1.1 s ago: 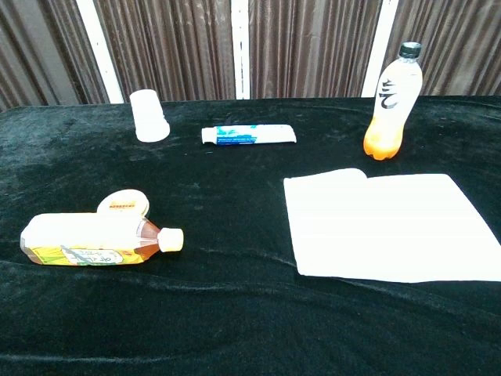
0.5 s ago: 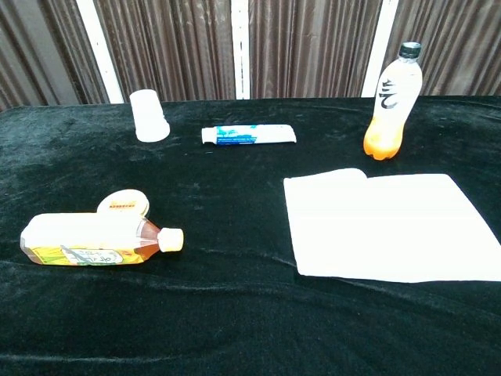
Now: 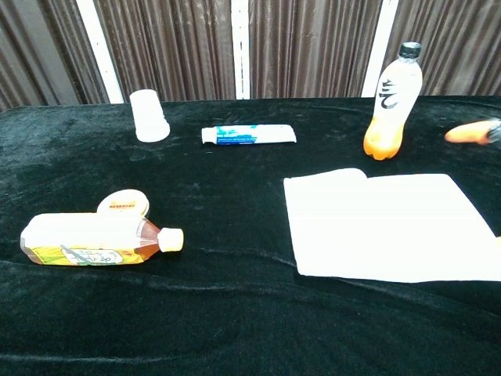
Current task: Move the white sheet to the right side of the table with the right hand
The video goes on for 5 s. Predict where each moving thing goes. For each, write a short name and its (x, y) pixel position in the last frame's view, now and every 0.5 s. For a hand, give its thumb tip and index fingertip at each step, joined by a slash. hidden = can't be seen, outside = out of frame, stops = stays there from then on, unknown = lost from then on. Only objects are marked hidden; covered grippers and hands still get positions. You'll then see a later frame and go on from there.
white paper notebook: (391, 227) (391, 227) (391, 227) (391, 227) (394, 220) (399, 207) (429, 200) (456, 188) (465, 182) (470, 174) (474, 171)
right robot hand: (496, 240)/(446, 137) (396, 288)/(363, 183) (361, 289)/(341, 195) (347, 288)/(337, 202) (345, 269)/(343, 194) (346, 237)/(351, 179) (387, 215)/(394, 137) (492, 199)/(491, 108) outside outside outside

